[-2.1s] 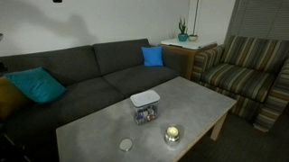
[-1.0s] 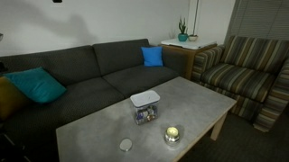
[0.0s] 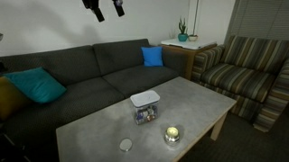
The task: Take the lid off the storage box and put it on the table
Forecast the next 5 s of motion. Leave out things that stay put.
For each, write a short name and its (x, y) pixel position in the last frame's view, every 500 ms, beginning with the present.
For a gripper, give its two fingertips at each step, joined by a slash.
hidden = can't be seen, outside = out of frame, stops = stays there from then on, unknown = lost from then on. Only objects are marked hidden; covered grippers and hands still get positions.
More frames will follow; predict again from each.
gripper: (122, 14)/(104, 20) (132, 30)/(115, 32) (138, 32)/(118, 36) (155, 46)/(136, 49) (154, 56)/(137, 59) (147, 68)/(132, 70) (145, 87)/(136, 88) (145, 89)/(145, 89) (147, 96)/(147, 96) stops

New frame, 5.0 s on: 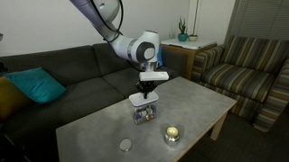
gripper: (146, 98)/(146, 98) (147, 98)/(144, 98) (153, 92)/(143, 93) (154, 88)/(140, 89) (151, 92)/(137, 93) (151, 95)/(137, 96) (154, 95)/(140, 97) (156, 94)/(142, 96) (154, 94)/(140, 95) (154, 94)/(140, 95) (153, 94)/(143, 94)

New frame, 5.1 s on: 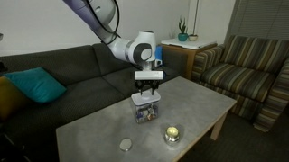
white rectangular lid: (146, 97) (146, 97) (146, 97) (146, 97) (146, 97) (146, 97) (146, 97) (146, 97) (146, 95) (146, 91) (146, 84)
gripper: (153, 94)/(143, 94) (152, 94)/(138, 94) (151, 96)/(136, 97) (151, 97)/(137, 98) (153, 97)/(138, 99) (154, 96)/(140, 98) (153, 95)/(139, 97) (152, 95)/(142, 96) (151, 94)/(143, 95) (150, 87)/(142, 88) (150, 80)/(142, 82)

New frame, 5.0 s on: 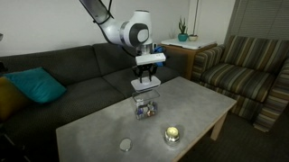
white rectangular lid: (146, 84) (144, 98) (146, 116) (147, 129) (147, 133) (146, 136) (147, 135) (148, 134) (149, 132) (148, 130) (146, 128)
gripper: (150, 80)/(142, 82) (148, 95)/(138, 96) (152, 112)/(142, 113) (153, 125)/(143, 124) (154, 130)/(145, 127) (150, 135)/(142, 131) (151, 133)/(144, 130) (153, 131)/(145, 128) (155, 129)/(147, 126) (153, 129)/(146, 125) (151, 127)/(143, 123)

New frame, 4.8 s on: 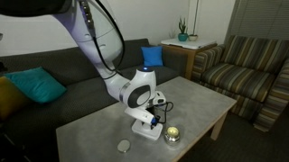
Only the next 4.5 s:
white rectangular lid: (147, 129) (144, 127) (144, 126) (146, 125) (147, 123) (146, 122) (142, 122) stops
gripper: (152, 127)/(144, 124) (149, 125)/(141, 122) (149, 125)/(142, 122) (152, 122)/(144, 119) (153, 121)/(145, 118) (150, 121)/(143, 118) (146, 120)/(139, 118) (148, 120)/(135, 116) (150, 114)/(136, 111) (150, 103)/(136, 100)

